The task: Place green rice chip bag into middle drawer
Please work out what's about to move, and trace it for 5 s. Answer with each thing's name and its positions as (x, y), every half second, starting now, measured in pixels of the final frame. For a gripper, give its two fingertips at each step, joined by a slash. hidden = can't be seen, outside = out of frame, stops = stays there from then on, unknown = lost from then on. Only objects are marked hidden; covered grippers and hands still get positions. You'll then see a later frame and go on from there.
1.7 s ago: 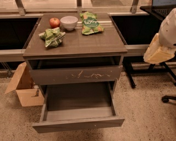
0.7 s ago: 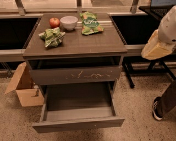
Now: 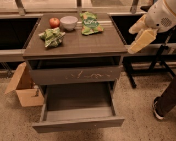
robot gripper: (130, 51)/(130, 31) (123, 51)/(127, 22) (117, 46)/(125, 18) (108, 37)/(120, 14) (99, 32)/(113, 14) (91, 30)/(107, 15) (87, 31)/(102, 17) (83, 31)/(98, 19) (83, 28)/(96, 19) (84, 27)/(96, 20) (84, 28)/(95, 21)

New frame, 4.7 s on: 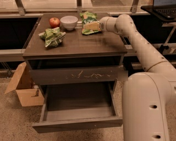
green rice chip bag: (91, 24) (90, 23) (90, 23) (89, 22) (88, 21) (88, 21) (87, 21) (87, 22) (89, 20) (89, 17) (89, 17)
robot gripper: (84, 27)/(95, 20) (84, 28)/(94, 21) (84, 29)/(94, 22) (85, 29)/(92, 23) (87, 28)/(90, 24) (89, 26)/(91, 24) (89, 25)/(91, 22) (89, 24)/(91, 21) (92, 22)/(93, 19) (93, 20)/(95, 17) (94, 20)/(96, 17)

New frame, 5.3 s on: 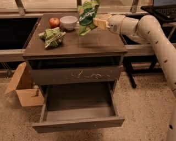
green rice chip bag: (88, 17) (83, 25) (82, 27) (77, 33) (72, 44) (70, 53) (72, 60) (76, 70) (81, 81) (86, 90) (88, 92)
robot gripper: (93, 20)/(95, 18) (91, 26)/(92, 22) (90, 28)/(91, 23) (86, 33)/(87, 28) (83, 43)/(83, 37) (81, 51)/(80, 45) (83, 58)/(82, 53) (85, 69)/(85, 63) (89, 79)/(89, 74) (94, 89)/(94, 84) (95, 91)/(95, 86)

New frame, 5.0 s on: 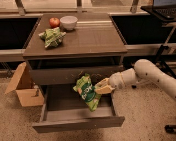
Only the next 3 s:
green rice chip bag: (88, 92) (88, 95) (88, 98) (87, 100) (87, 100) (90, 101) (97, 105)
robot gripper: (95, 91)/(95, 86) (95, 94)/(95, 89) (94, 97)/(94, 93) (93, 98)/(93, 95) (93, 99)/(93, 95) (93, 98)/(94, 94) (92, 99)/(94, 91)

